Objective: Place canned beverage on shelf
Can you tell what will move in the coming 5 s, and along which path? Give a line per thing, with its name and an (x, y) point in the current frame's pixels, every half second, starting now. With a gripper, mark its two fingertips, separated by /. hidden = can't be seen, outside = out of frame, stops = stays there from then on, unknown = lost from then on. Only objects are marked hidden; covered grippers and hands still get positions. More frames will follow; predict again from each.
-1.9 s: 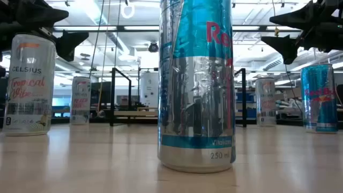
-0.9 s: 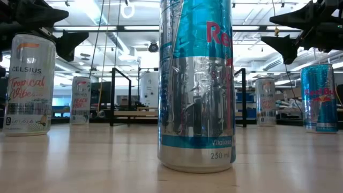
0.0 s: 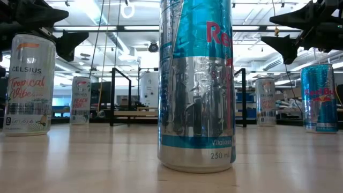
robot's right gripper: (268, 22)/(260, 40) (268, 22)/(260, 40) (268, 22)/(260, 40) (268, 22)/(260, 40) (268, 22)/(260, 40) (268, 22)/(260, 40) (268, 22)/(260, 40) (268, 22)/(260, 40) (268, 22)/(260, 40) (265, 26)/(260, 43) (268, 14)/(262, 31)

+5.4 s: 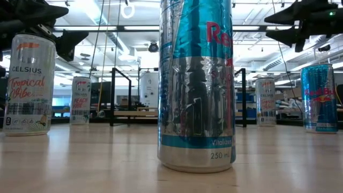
white Celsius can: (266, 102) (266, 102) (266, 102) (266, 102) (266, 102) (266, 102) (264, 96) (262, 90) (259, 83) hidden hidden
robot's left gripper: (87, 32)/(67, 11) (89, 28)/(71, 7) (85, 26)/(72, 6) (84, 36)/(71, 16) stops
robot's right gripper: (263, 22)/(265, 36) (261, 27)/(269, 34) (252, 34)/(263, 39) (252, 54)/(266, 57) (254, 72)/(268, 72) (255, 79)/(269, 79) (260, 87)/(274, 87) (260, 87)/(272, 87) (252, 68)/(263, 70) (244, 37)/(254, 40) (224, 35)/(233, 39)

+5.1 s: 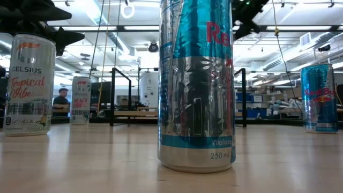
robot's right gripper: (219, 37)/(228, 41) (205, 53)/(215, 56) (208, 71)/(218, 73) (207, 78)/(217, 78) (206, 77)/(217, 78) (206, 77)/(217, 79) (205, 77)/(217, 79) (204, 74)/(217, 76) (204, 58)/(217, 63) (197, 43)/(207, 54) (193, 23)/(199, 41)

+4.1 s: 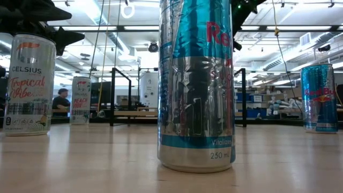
robot's right gripper: (203, 55)/(215, 60) (196, 39)/(205, 52) (194, 22)/(200, 40) (202, 44)/(205, 61) (200, 51)/(203, 67) (191, 43)/(195, 61) (190, 39)/(193, 58) (201, 59)/(202, 70) (196, 64)/(198, 75) (196, 70)/(198, 80) (195, 74)/(197, 84)

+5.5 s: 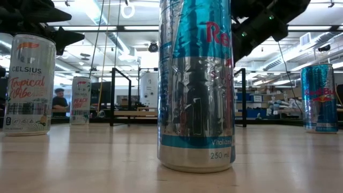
robot's right gripper: (185, 78)/(188, 87) (184, 78)/(187, 88) (176, 62)/(179, 68) (182, 69)/(187, 73) (181, 72)/(187, 74) (179, 79)/(187, 80) (179, 80)/(186, 82) (175, 75)/(183, 80) (172, 70)/(181, 75) (173, 65)/(183, 69) (194, 66)/(205, 64)

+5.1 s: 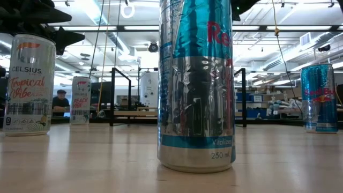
robot's right gripper: (197, 68)/(209, 67) (205, 73)/(217, 74) (207, 75)/(219, 76) (205, 74)/(217, 77) (205, 73)/(217, 75) (191, 60)/(201, 66) (182, 62)/(189, 66) (180, 70)/(185, 73) (180, 76)/(185, 78) (186, 79)/(191, 80) (189, 81)/(194, 82)

